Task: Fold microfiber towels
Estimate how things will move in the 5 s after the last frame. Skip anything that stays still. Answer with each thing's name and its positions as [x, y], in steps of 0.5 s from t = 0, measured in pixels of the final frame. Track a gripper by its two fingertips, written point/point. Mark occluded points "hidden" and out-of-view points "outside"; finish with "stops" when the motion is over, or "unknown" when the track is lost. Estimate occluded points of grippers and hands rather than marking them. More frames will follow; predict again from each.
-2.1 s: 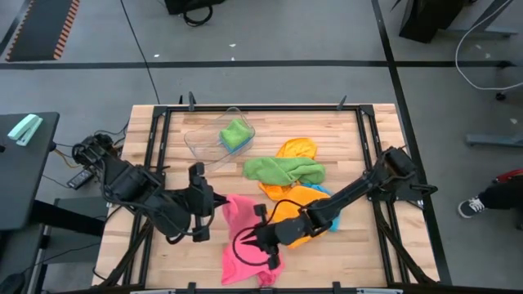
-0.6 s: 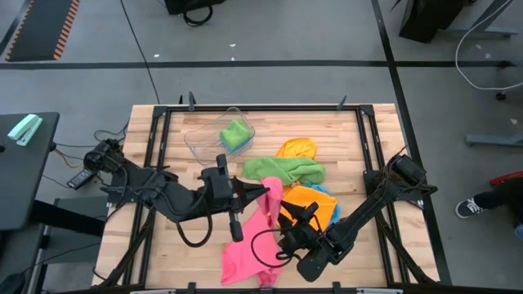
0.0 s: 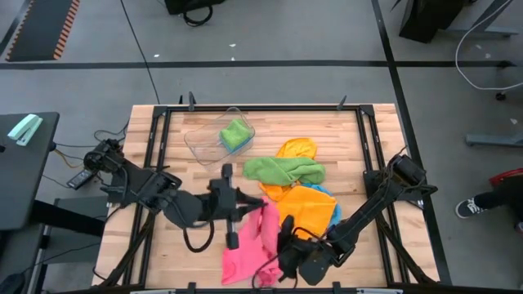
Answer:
pink microfiber towel: [267, 237] [265, 252] [268, 247] [275, 237] [280, 234] [283, 233] [283, 231] stops
robot's left gripper: [268, 203]/[268, 203] [244, 246]/[244, 246] [247, 228]/[247, 229] [255, 209]/[255, 209] [270, 203]/[270, 203] [280, 203]/[280, 205] [275, 206]/[272, 214] [259, 194]/[252, 202] [253, 191]/[249, 200] [249, 190]/[246, 198] [242, 190]/[241, 195]
robot's right gripper: [262, 239]/[262, 236] [271, 268]/[270, 266] [281, 236]/[280, 233] [292, 214]/[292, 212] [306, 212]/[306, 209] [313, 223]/[314, 214] [311, 230]/[312, 221] [306, 232]/[307, 222] stops

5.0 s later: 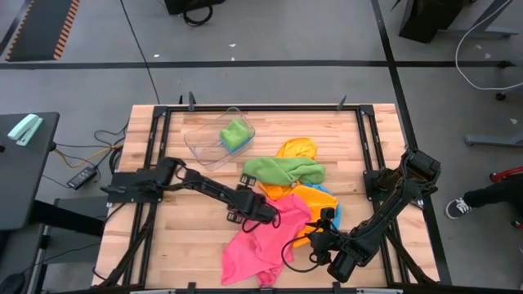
robot's left gripper: [242, 190]/[241, 195] [247, 196]/[246, 202] [247, 190]/[247, 198] [252, 190]/[252, 192] [256, 202]/[256, 202] [265, 212]/[265, 212] [278, 203]/[279, 204] [282, 201]/[282, 201] [261, 219]/[261, 220] stops
robot's right gripper: [306, 233]/[306, 223] [304, 232]/[305, 222] [303, 232]/[304, 222] [303, 233]/[303, 223] [302, 234]/[303, 224] [294, 234]/[295, 224] [294, 262]/[293, 250] [300, 252]/[300, 241] [300, 230]/[301, 219] [293, 215]/[295, 205] [286, 213]/[286, 204]

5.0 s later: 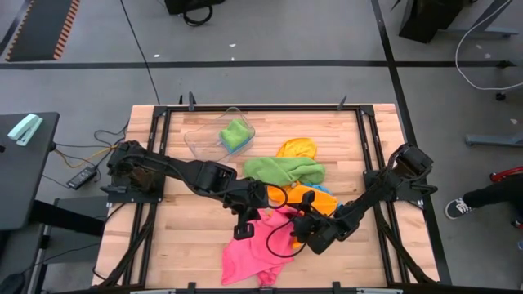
pink microfiber towel: [274, 236] [273, 238] [273, 255] [273, 272] [273, 267] [269, 238] [267, 221] [268, 232] [270, 236] [269, 242] [268, 243]
robot's left gripper: [260, 218]/[260, 219] [258, 219]/[258, 219] [248, 243]/[248, 244] [237, 275]/[236, 277] [240, 240]/[240, 241] [232, 199]/[233, 199] [234, 188]/[234, 188] [235, 209]/[235, 210] [235, 226]/[235, 227] [234, 246]/[234, 246] [234, 244]/[234, 251]
robot's right gripper: [286, 213]/[286, 204] [288, 211]/[288, 211] [297, 250]/[297, 249] [311, 291]/[311, 291] [297, 243]/[297, 242] [290, 201]/[290, 200] [289, 187]/[289, 186] [300, 210]/[300, 210] [302, 229]/[302, 228] [302, 240]/[302, 239] [300, 245]/[300, 244]

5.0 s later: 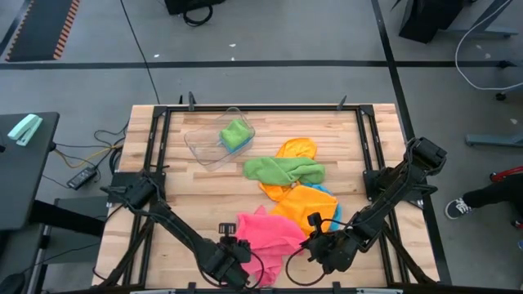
pink microfiber towel: [268, 243] [268, 243] [267, 243] [267, 244] [267, 244] [267, 244] [266, 249] [266, 250] [266, 252] stops
robot's left gripper: [234, 244]/[234, 251] [235, 242]/[236, 253] [235, 244]/[236, 248] [235, 250]/[235, 251] [235, 247]/[238, 258] [236, 246]/[237, 250] [235, 266]/[235, 267] [236, 259]/[236, 260] [246, 255]/[246, 256] [260, 252]/[260, 253] [267, 245]/[267, 245]
robot's right gripper: [300, 245]/[300, 244] [300, 244]/[300, 244] [299, 244]/[299, 243] [301, 245]/[301, 245] [301, 245]/[301, 245] [301, 246]/[301, 245] [308, 253]/[306, 246] [300, 254]/[298, 243] [291, 260]/[289, 249] [284, 258]/[283, 247] [272, 258]/[271, 248]

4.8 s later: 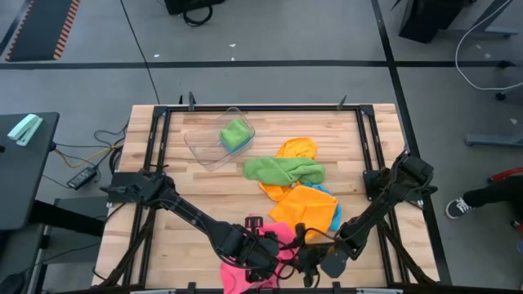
robot's left gripper: [265, 247]/[265, 249] [269, 246]/[269, 247] [269, 247]/[269, 249] [250, 242]/[250, 250] [243, 240]/[244, 249] [250, 252]/[250, 259] [262, 260]/[262, 260] [255, 260]/[255, 262] [246, 258]/[244, 261] [254, 253]/[250, 253] [260, 259]/[256, 259]
robot's right gripper: [278, 261]/[277, 250] [271, 253]/[270, 242] [271, 248]/[270, 241] [274, 249]/[274, 248] [275, 250]/[275, 249] [276, 253]/[275, 252] [280, 261]/[279, 260] [281, 258]/[280, 257] stops

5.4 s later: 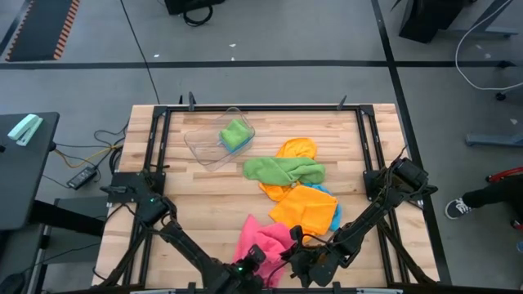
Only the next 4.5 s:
pink microfiber towel: [268, 252] [268, 253] [268, 254] [269, 258] [269, 261] [270, 263] [278, 261] [299, 252] [310, 242] [299, 226]
robot's left gripper: [259, 261]/[258, 262] [256, 268]/[255, 272] [253, 272]/[250, 277] [251, 262]/[249, 266] [254, 256]/[253, 265] [259, 249]/[260, 264] [259, 238]/[261, 250] [286, 252]/[284, 261] [291, 251]/[290, 254] [282, 233]/[282, 234]
robot's right gripper: [279, 256]/[279, 255] [279, 256]/[279, 255] [279, 256]/[279, 255] [281, 262]/[280, 261] [281, 257]/[281, 255] [285, 262]/[285, 260] [292, 264]/[291, 262] [307, 248]/[307, 246] [320, 242]/[320, 240] [307, 224]/[307, 222]

